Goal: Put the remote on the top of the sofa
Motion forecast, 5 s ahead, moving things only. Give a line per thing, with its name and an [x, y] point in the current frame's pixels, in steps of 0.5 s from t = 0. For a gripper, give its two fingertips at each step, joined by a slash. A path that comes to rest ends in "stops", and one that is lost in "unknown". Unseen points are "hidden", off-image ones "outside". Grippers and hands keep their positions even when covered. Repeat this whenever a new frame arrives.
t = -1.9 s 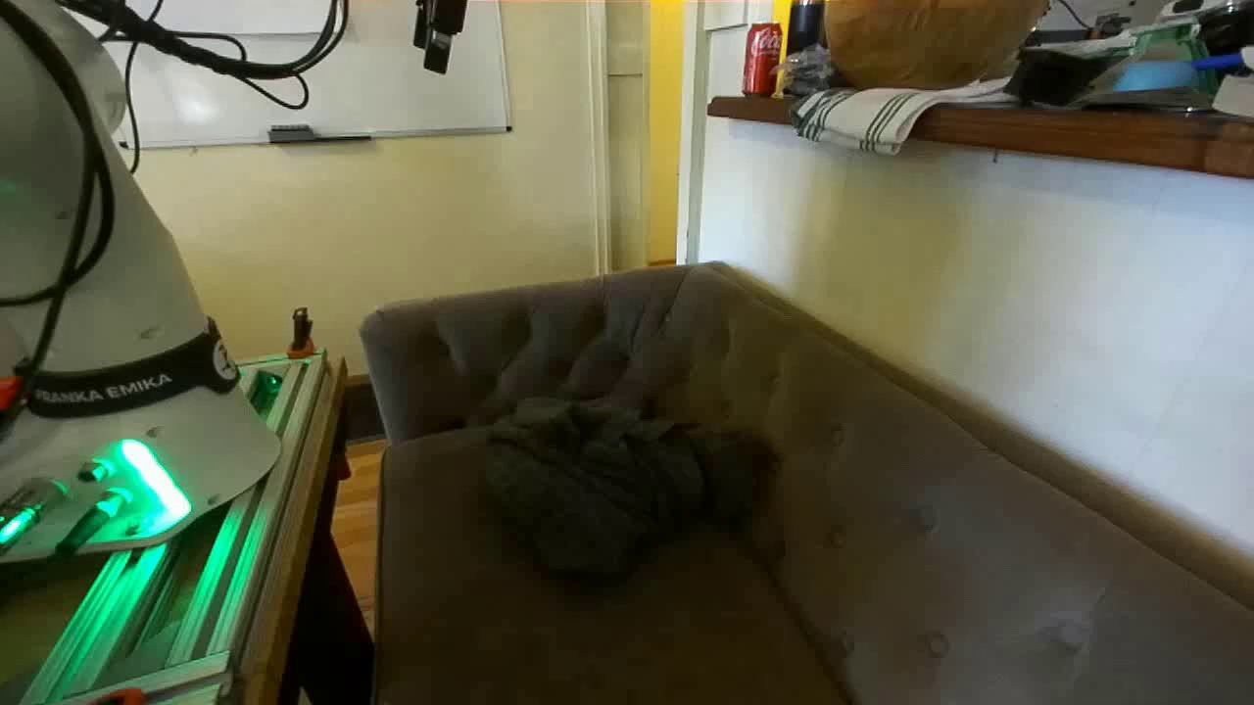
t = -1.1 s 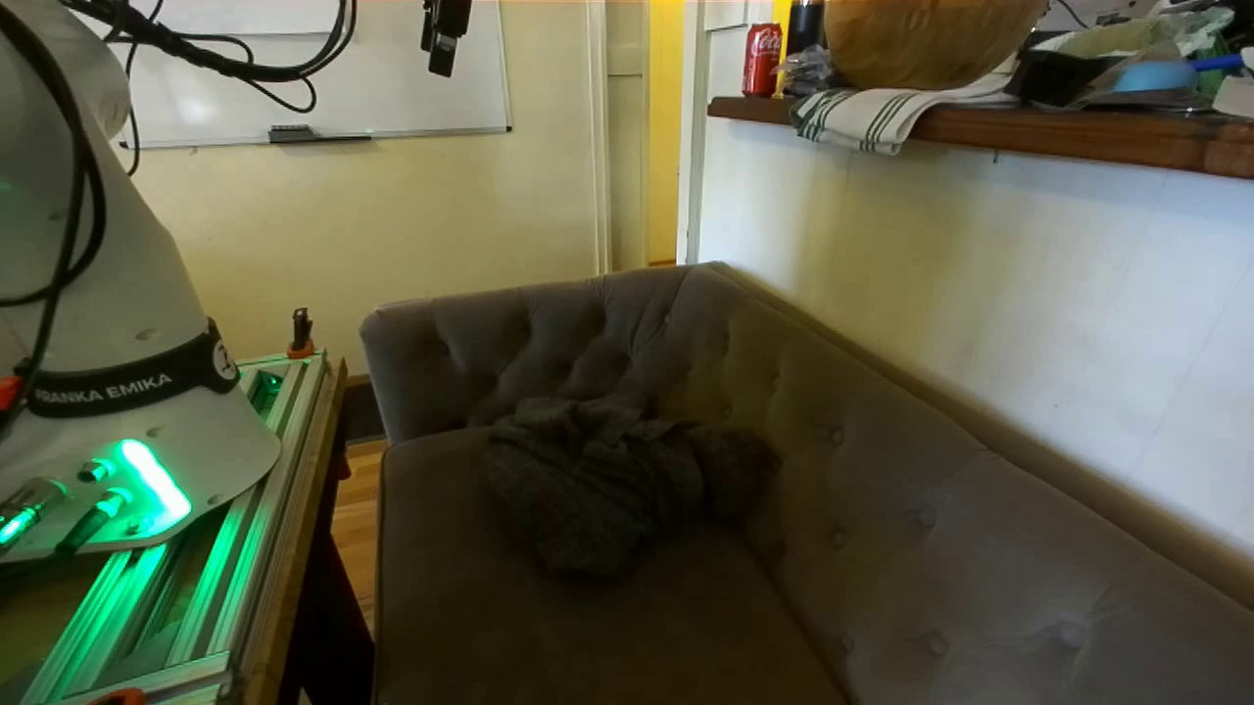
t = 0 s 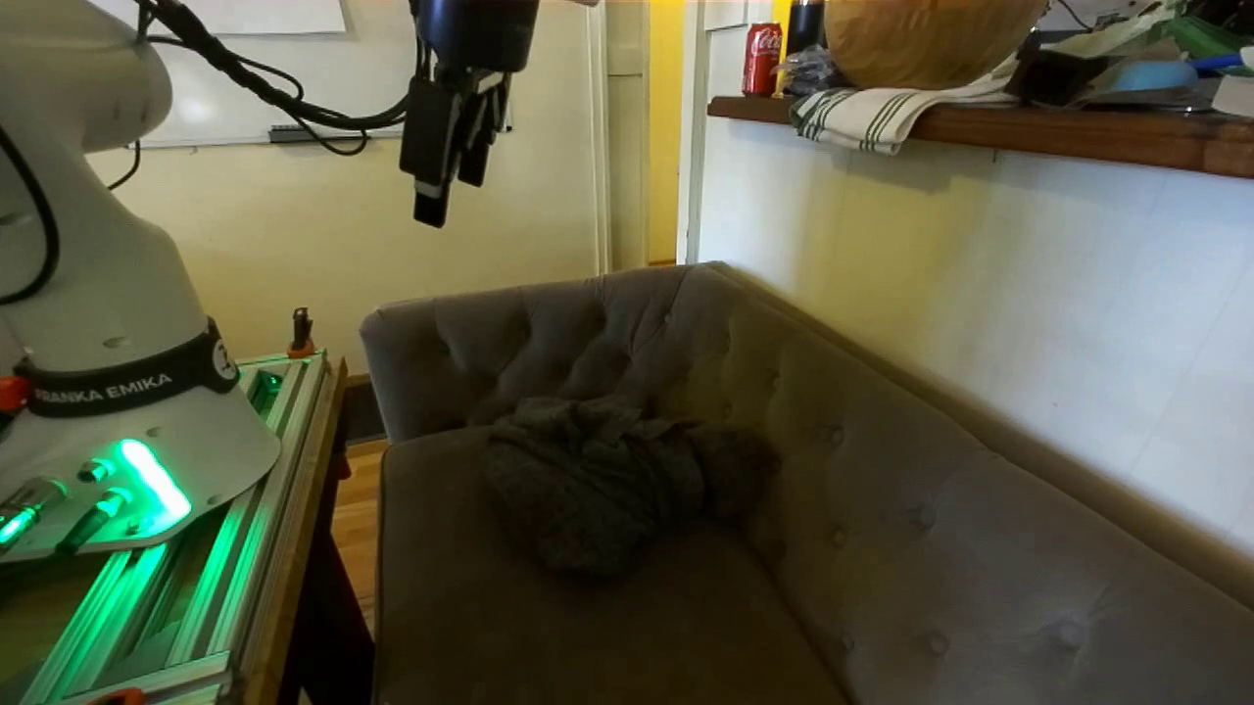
gripper: [432, 222]/[471, 188] [460, 237]/[499, 203] [470, 392]/[515, 335] [404, 589]/[486, 497] [409, 624]/[502, 524] outside/[483, 595] outside outside outside outside outside

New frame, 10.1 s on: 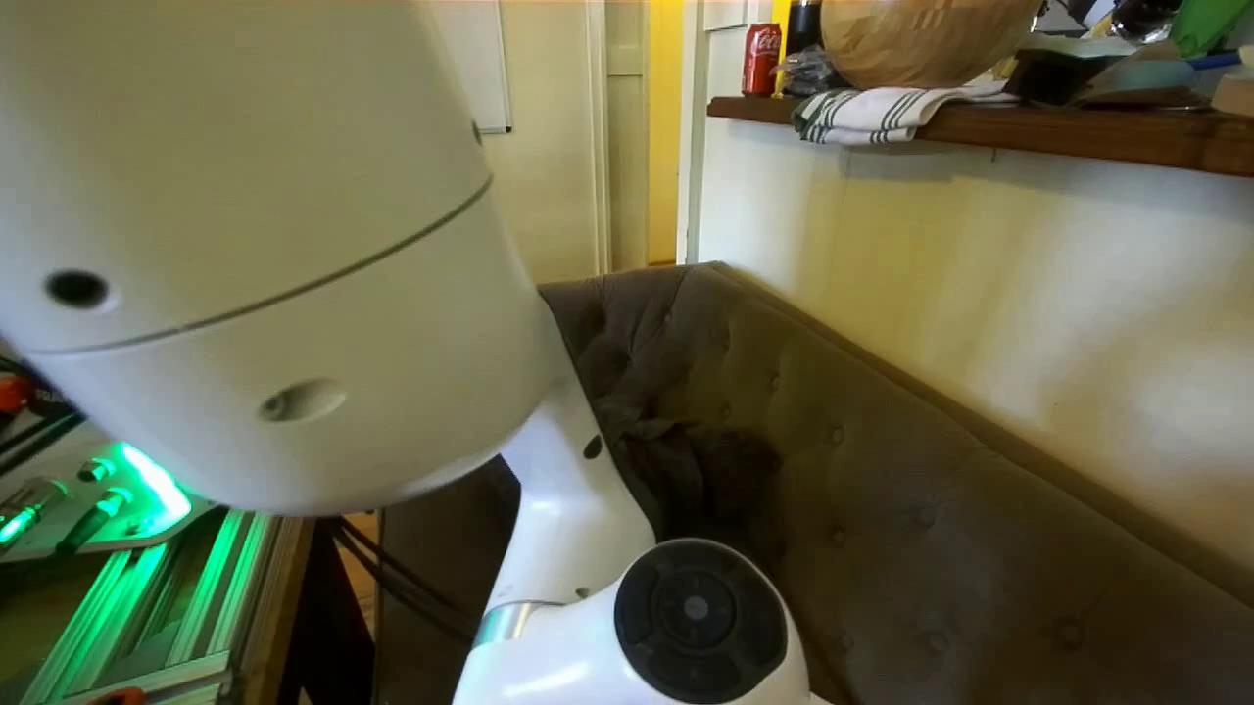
gripper: outside outside [922, 598]/[891, 575] [948, 418]/[920, 400] [900, 477]/[876, 455] [905, 446]/[883, 425] [904, 381]/[885, 362] [914, 366]/[898, 346] [890, 369]/[878, 349] [889, 380]/[879, 358] [887, 392]/[880, 370]

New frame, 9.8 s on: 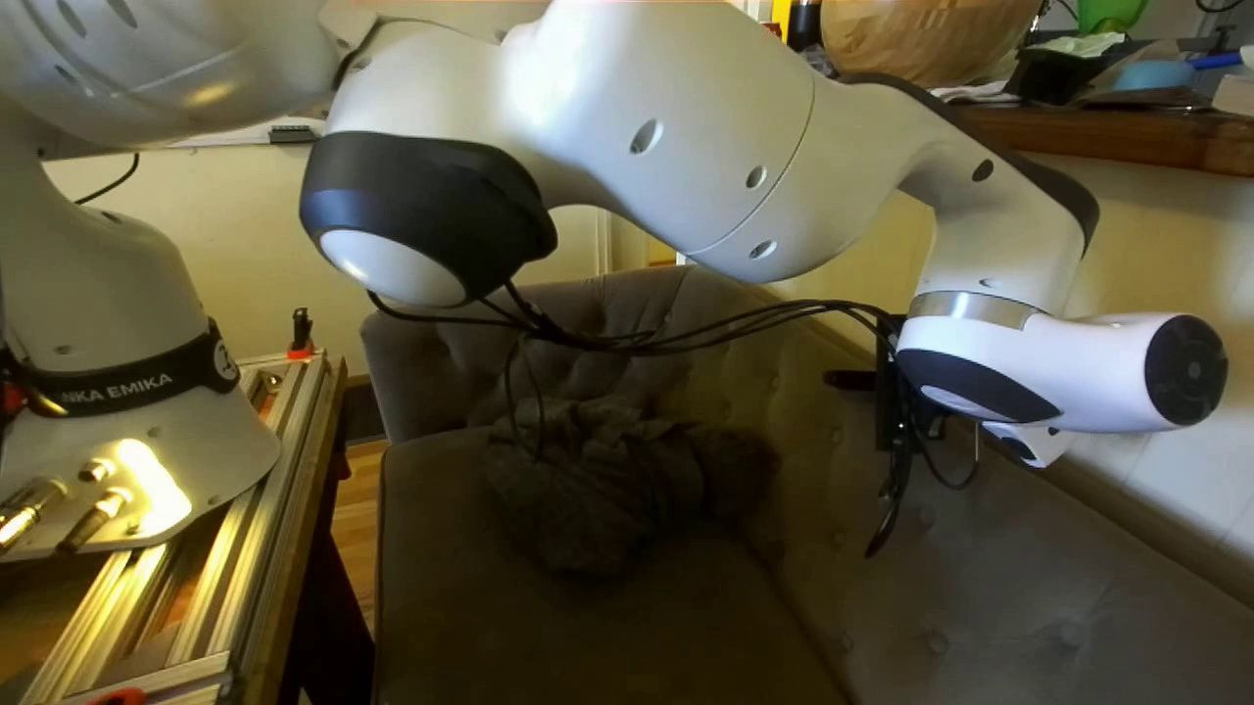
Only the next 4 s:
gripper: [884, 400]/[884, 380] [888, 397]/[887, 376] [887, 405]/[886, 362] [889, 408]/[888, 344] [895, 415]/[899, 350] [903, 427]/[911, 363] [918, 439]/[919, 376] [931, 440]/[922, 378] [978, 427]/[941, 367]

